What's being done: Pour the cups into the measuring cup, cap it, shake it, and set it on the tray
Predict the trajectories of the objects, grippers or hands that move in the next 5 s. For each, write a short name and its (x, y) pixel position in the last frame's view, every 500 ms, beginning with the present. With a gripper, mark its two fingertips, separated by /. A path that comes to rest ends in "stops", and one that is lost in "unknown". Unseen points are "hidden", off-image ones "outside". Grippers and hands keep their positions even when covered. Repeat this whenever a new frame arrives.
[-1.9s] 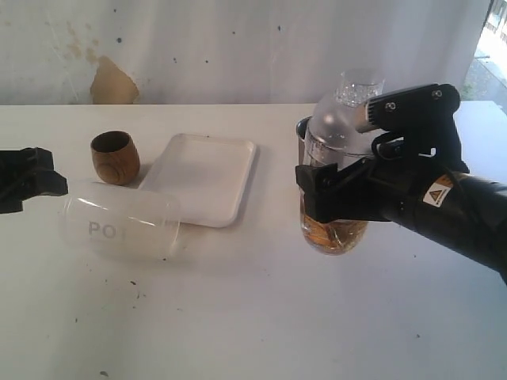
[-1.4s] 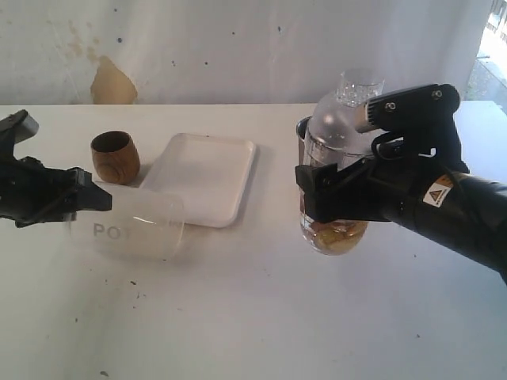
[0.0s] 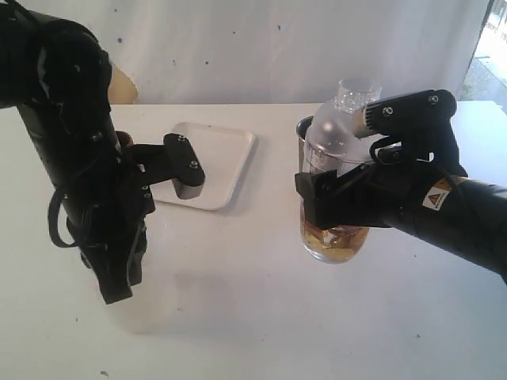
clear shaker measuring cup: (339, 174) (339, 174) (313, 149) (247, 146) (196, 147) (181, 147) (174, 143) (168, 138) (167, 132) (167, 123) (175, 120)
robot's left gripper: (140, 283)/(141, 296) (168, 174)/(182, 239) (52, 44)/(52, 44) outside outside outside outside stops
robot's right gripper: (300, 179)/(362, 162) (300, 180)/(362, 162) (278, 172)/(336, 136) (231, 175)/(275, 118) (188, 184)/(208, 116) (189, 179)/(185, 112) (179, 156)/(162, 90) (179, 159)/(156, 99) (178, 142)/(146, 88) (178, 134)/(147, 80) (186, 133)/(154, 85)

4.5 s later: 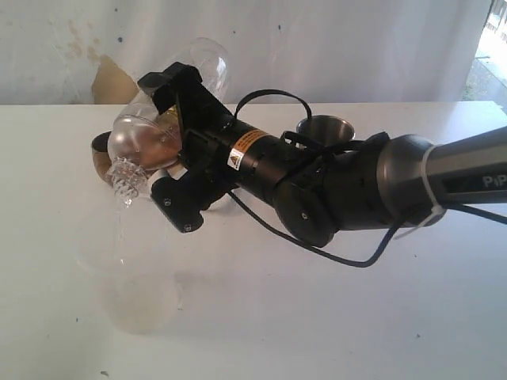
clear shaker measuring cup: (167, 123) (175, 120) (177, 116) (176, 111) (176, 107) stops
robot's right gripper: (178, 134)/(147, 80) (186, 133)/(154, 85) (190, 128)/(153, 84) (189, 119)/(151, 75) (188, 114)/(150, 70) (186, 114)/(148, 70) stops

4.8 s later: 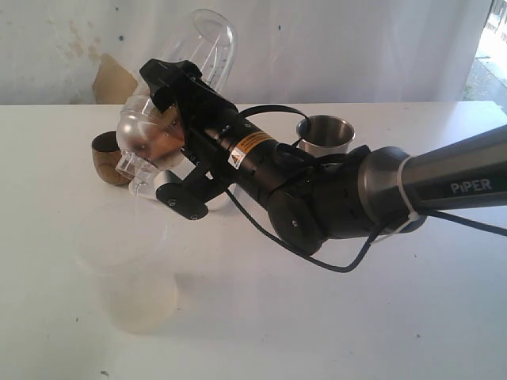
clear shaker measuring cup: (173, 104) (173, 104) (174, 105) (174, 107) (171, 105) (164, 104) (159, 106) (161, 112) (205, 112) (225, 118) (206, 135)
robot's right gripper: (185, 111)/(147, 68) (185, 111)/(147, 68) (185, 111)/(147, 68) (186, 116)/(148, 73) (177, 114)/(140, 69) (172, 116)/(134, 71) (172, 116)/(134, 70) (168, 126)/(143, 71) (195, 104)/(246, 68) (194, 140)/(240, 123) (181, 144)/(227, 126)

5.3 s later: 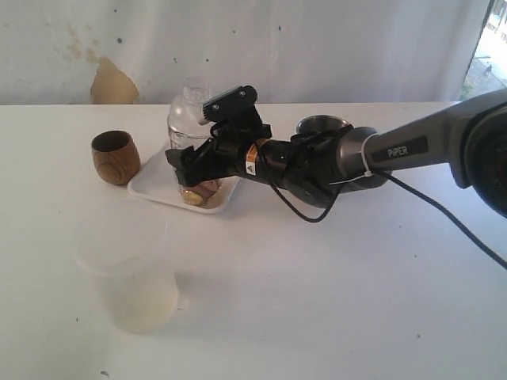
robot's right gripper: (170, 154)/(213, 132) (172, 152)/(215, 131) (165, 144)/(214, 119) (159, 113)/(210, 85) (167, 34)/(228, 4) outside outside outside stops

